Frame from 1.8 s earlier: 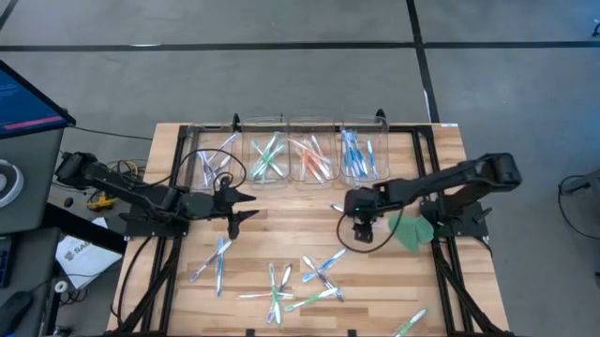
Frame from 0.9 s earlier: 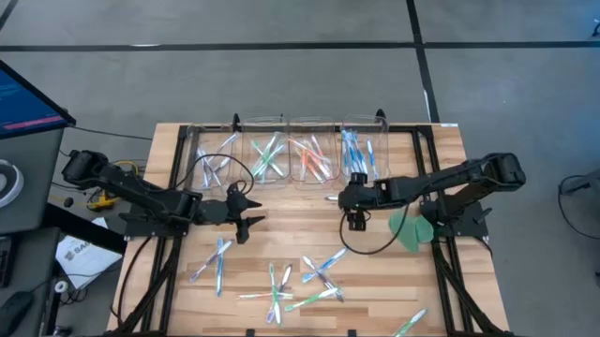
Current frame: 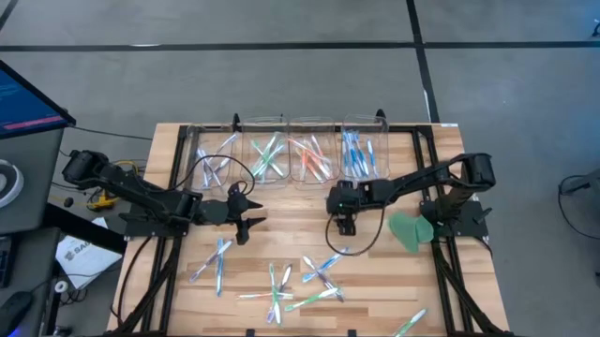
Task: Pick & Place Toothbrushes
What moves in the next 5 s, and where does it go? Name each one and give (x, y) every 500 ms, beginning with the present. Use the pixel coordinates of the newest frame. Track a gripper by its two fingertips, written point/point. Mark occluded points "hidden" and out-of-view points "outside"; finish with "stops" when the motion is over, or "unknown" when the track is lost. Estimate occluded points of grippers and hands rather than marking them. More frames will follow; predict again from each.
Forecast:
robot's left gripper: (263, 207)/(265, 218) (263, 209)/(265, 220) (263, 209)/(265, 220) (263, 209)/(265, 220) (264, 216)/(265, 228) (264, 218)/(265, 229) (266, 217)/(267, 229) (266, 217)/(267, 229) (267, 222)/(266, 234) (264, 223)/(264, 235) (264, 227)/(262, 239)
robot's right gripper: (335, 223)/(334, 207) (335, 221)/(334, 205) (335, 223)/(334, 207) (334, 227)/(335, 212) (329, 241)/(331, 227) (329, 254)/(328, 238) (340, 235)/(343, 219) (315, 266)/(316, 247) (309, 264)/(313, 246) (308, 268)/(315, 251) (308, 268)/(316, 253)

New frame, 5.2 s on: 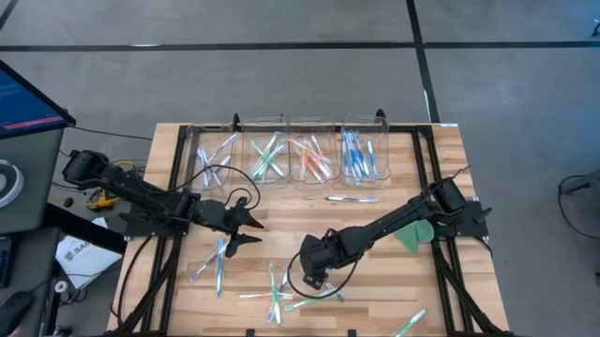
purple toothbrush: (323, 278) (323, 278) (323, 278) (297, 262) (270, 247) (255, 229) (248, 224) (251, 220) (243, 199) (228, 179) (206, 165)
robot's left gripper: (264, 229)/(262, 240) (264, 228)/(262, 240) (261, 232)/(258, 243) (257, 232)/(256, 243) (265, 225)/(263, 237) (263, 217)/(261, 231) (261, 216)/(258, 231) (261, 214)/(261, 215) (260, 195)/(260, 196) (235, 161)/(235, 162) (208, 154)/(208, 155)
robot's right gripper: (309, 268)/(317, 253) (308, 270)/(316, 255) (306, 267)/(311, 256) (300, 248)/(300, 247) (256, 248)/(256, 248) (236, 225)/(236, 225) (226, 219)/(226, 218) (232, 223)/(232, 218) (269, 200)/(270, 188) (325, 186)/(337, 169) (356, 177)/(370, 162)

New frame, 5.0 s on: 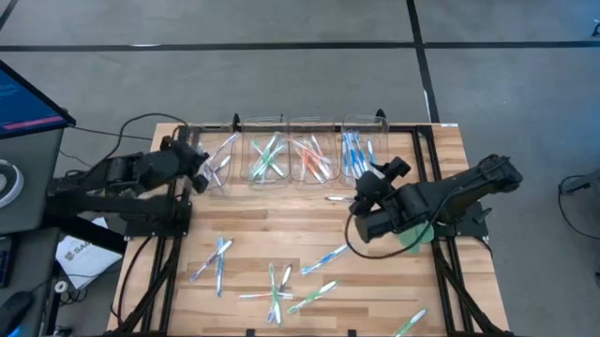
blue toothbrush: (324, 259) (324, 259) (324, 259) (324, 259) (324, 259) (324, 259) (324, 259) (324, 258) (329, 246) (340, 224) (368, 174)
robot's left gripper: (208, 154)/(208, 155) (212, 154)/(213, 155) (210, 156)/(215, 159) (213, 152)/(219, 156) (247, 165)/(249, 172) (262, 189)/(262, 198) (269, 212)/(267, 222) (273, 239)/(270, 249) (274, 245)/(270, 255) (273, 248)/(269, 258) (272, 243)/(268, 253)
robot's right gripper: (356, 177)/(370, 162) (348, 206)/(359, 191) (348, 216)/(358, 199) (347, 226)/(351, 208) (343, 259)/(338, 241) (337, 266)/(332, 249) (336, 263)/(332, 247) (328, 259)/(328, 255) (329, 259)/(329, 258) (342, 225)/(343, 224) (372, 167)/(372, 166)

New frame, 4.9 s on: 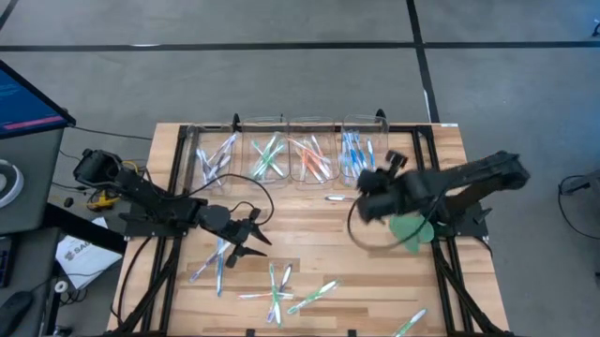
blue toothbrush: (370, 182) (361, 143) (359, 150) (357, 154) stops
robot's left gripper: (272, 246)/(267, 255) (275, 234)/(271, 244) (275, 234)/(271, 244) (275, 234)/(271, 244) (270, 234)/(267, 243) (268, 246)/(263, 255) (252, 249)/(249, 257) (223, 260)/(223, 267) (219, 263)/(220, 270) (205, 257)/(210, 269) (205, 253)/(213, 265)
robot's right gripper: (368, 175)/(368, 175) (363, 148)/(363, 147) (362, 156)/(367, 151) (355, 165)/(363, 152) (351, 225)/(348, 208) (335, 256)/(330, 240) (336, 260)/(330, 245) (333, 259)/(327, 243) (332, 258)/(327, 243) (329, 259)/(324, 243) (326, 259)/(321, 243)

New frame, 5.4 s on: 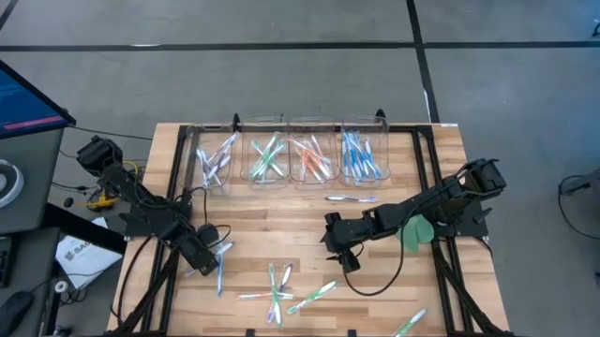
purple toothbrush: (209, 259) (206, 256) (204, 238) (205, 209) (206, 180) (207, 163) (208, 165) stops
robot's left gripper: (203, 252)/(209, 260) (205, 254)/(206, 254) (209, 242)/(210, 242) (212, 184)/(212, 184) (204, 148)/(205, 148) (204, 156)/(206, 157) (203, 155)/(210, 160) (229, 162)/(233, 169) (243, 195)/(244, 202) (250, 224)/(248, 233) (249, 245)/(243, 254)
robot's right gripper: (327, 259)/(321, 243) (323, 260)/(319, 244) (320, 260)/(316, 244) (315, 267)/(311, 251) (315, 267)/(309, 252) (316, 267)/(310, 252) (316, 267)/(310, 252) (315, 263)/(309, 248) (317, 262)/(313, 247) (319, 284)/(309, 268) (316, 306)/(307, 287)

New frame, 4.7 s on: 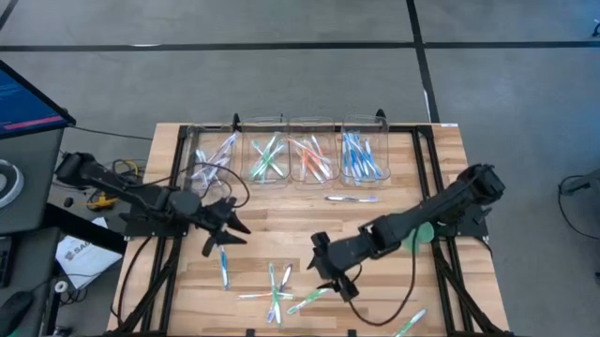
green toothbrush: (313, 297) (313, 297) (312, 296) (311, 296) (316, 262) (309, 212) (283, 156) (268, 142) (268, 148) (268, 151) (268, 153)
robot's left gripper: (250, 233)/(247, 242) (250, 250)/(245, 258) (255, 250)/(250, 258) (258, 256)/(254, 264) (260, 258)/(257, 267) (260, 258)/(256, 267) (260, 256)/(255, 266) (259, 256)/(254, 265) (257, 259)/(253, 268) stops
robot's right gripper: (318, 289)/(309, 271) (316, 312)/(307, 294) (315, 311)/(309, 295) (310, 302)/(309, 300) (317, 276)/(317, 276) (304, 217)/(304, 217) (276, 146)/(276, 146) (257, 137)/(257, 137) (261, 142)/(261, 142) (260, 149)/(264, 144) (273, 167)/(279, 154)

